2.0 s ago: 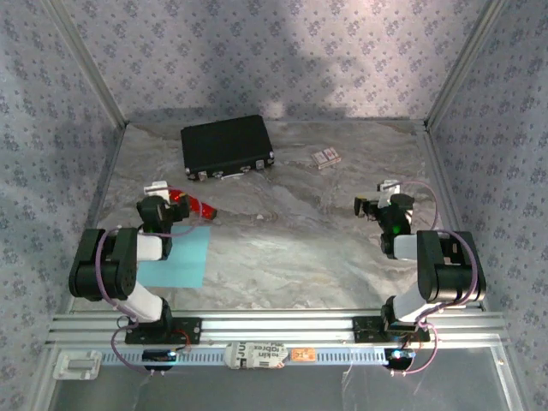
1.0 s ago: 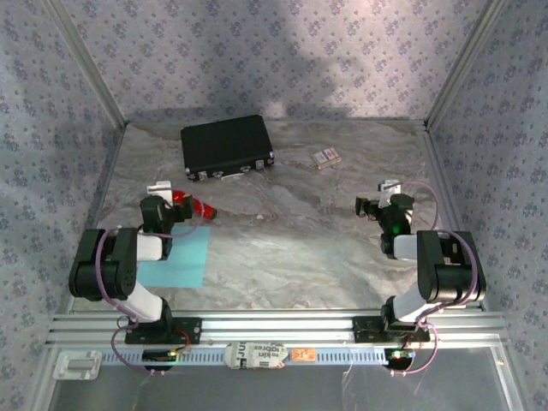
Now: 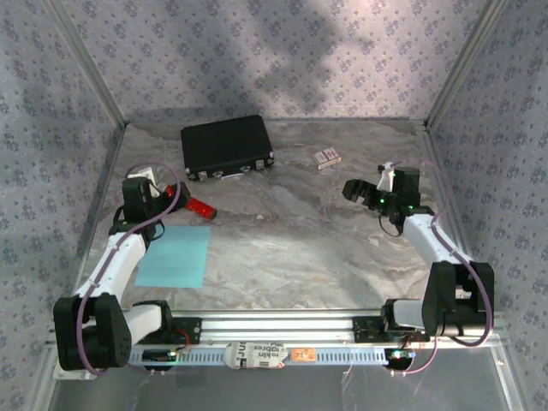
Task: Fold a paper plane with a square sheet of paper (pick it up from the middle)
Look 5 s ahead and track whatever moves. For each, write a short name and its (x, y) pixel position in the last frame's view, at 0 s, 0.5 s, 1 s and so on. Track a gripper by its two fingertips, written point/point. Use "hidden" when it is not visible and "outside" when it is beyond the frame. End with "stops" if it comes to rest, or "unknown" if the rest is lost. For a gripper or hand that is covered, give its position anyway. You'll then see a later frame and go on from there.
light blue square paper: (173, 256) (173, 256) (173, 256) (181, 258) (218, 261) (251, 249) (269, 243) (269, 243) (273, 243) (277, 242) (277, 242)
robot's left gripper: (155, 199)/(182, 188) (148, 217)/(173, 202) (173, 244)/(191, 227) (193, 253)/(214, 239) (227, 259)/(244, 240) (261, 244)/(277, 225) (278, 232)/(299, 216) (256, 232)/(278, 223) (262, 240)/(285, 232) (261, 236)/(288, 227) (240, 214)/(268, 210)
robot's right gripper: (346, 187)/(368, 196) (325, 197)/(349, 204) (313, 205)/(338, 211) (313, 208)/(337, 214) (320, 215)/(345, 222) (329, 217)/(355, 226) (335, 218)/(360, 228) (330, 218)/(355, 228) (325, 217)/(350, 226) (329, 212)/(355, 221) (332, 207)/(357, 218)

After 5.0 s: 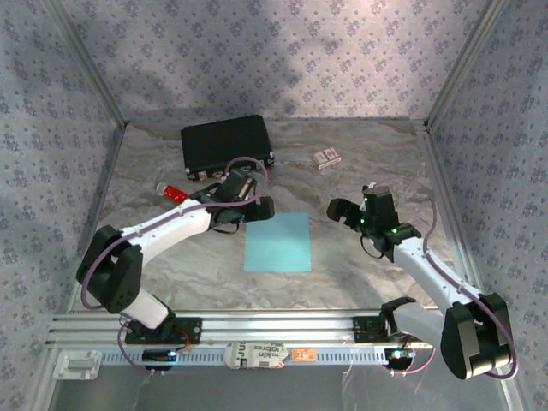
robot's left gripper: (240, 214)/(269, 210) (249, 227)/(276, 225) (255, 231)/(283, 233) (257, 233)/(284, 233) (262, 236)/(289, 235) (262, 237)/(289, 235) (262, 239)/(289, 237) stops
robot's right gripper: (332, 208)/(357, 218) (327, 211)/(351, 220) (328, 215)/(352, 225) (330, 216)/(353, 226) (330, 216)/(354, 226) (331, 216)/(354, 227) stops

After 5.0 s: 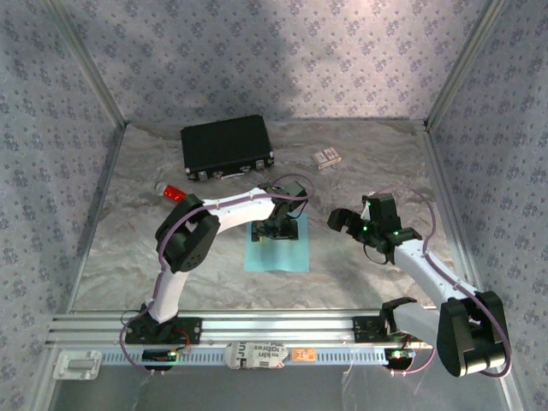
light blue square paper: (277, 242) (278, 242) (284, 241) (297, 235) (309, 229) (307, 231) (300, 235) (296, 236) stops
robot's left gripper: (262, 240)/(288, 240) (266, 240)/(285, 240) (277, 238)/(289, 238) (297, 233)/(307, 231) (304, 225)/(312, 220) (299, 230)/(306, 224) (288, 235)/(299, 230) (280, 235)/(293, 231) (275, 235)/(287, 231) stops
robot's right gripper: (332, 219)/(355, 230) (333, 219)/(356, 230) (338, 214)/(362, 226) (346, 209)/(369, 225) (348, 211)/(369, 228) (333, 213)/(351, 224) (328, 216)/(345, 227) (325, 216)/(341, 226) (317, 217)/(335, 227) stops

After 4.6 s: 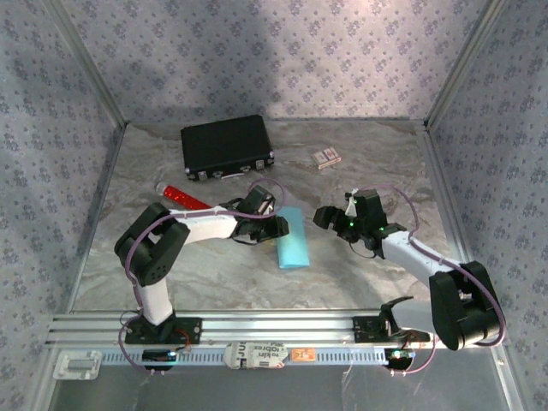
robot's right gripper: (315, 218)/(333, 227) (315, 218)/(333, 227) (315, 217)/(333, 226) (315, 218)/(332, 226) (312, 221)/(327, 228) (312, 221)/(326, 228) (311, 222)/(324, 228) (310, 223)/(320, 228) (301, 227)/(301, 227) (294, 233)/(294, 233) (296, 234)/(297, 234)

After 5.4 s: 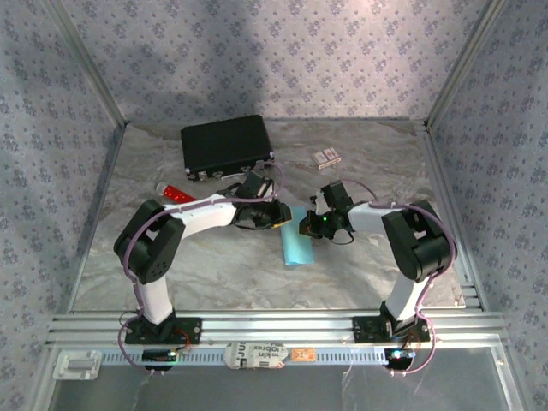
robot's left gripper: (285, 222)/(290, 219) (292, 229)/(292, 229) (289, 236)/(289, 236) (287, 238)/(287, 238) (287, 227)/(287, 227) (284, 227)/(284, 227) (284, 221)/(284, 221) (286, 219)/(286, 219) (282, 222)/(282, 222) (277, 216)/(277, 216) (274, 209)/(274, 209)

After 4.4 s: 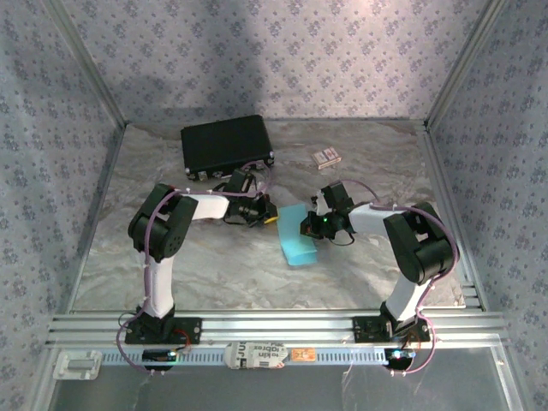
robot's left gripper: (277, 216)/(277, 216) (275, 211)/(275, 211) (274, 207)/(274, 206) (281, 208)/(281, 208) (281, 210)/(281, 210) (279, 202)/(279, 201) (292, 224)/(292, 223) (293, 237)/(293, 237) (289, 244)/(289, 244) (291, 245)/(291, 245) (288, 253)/(288, 253)

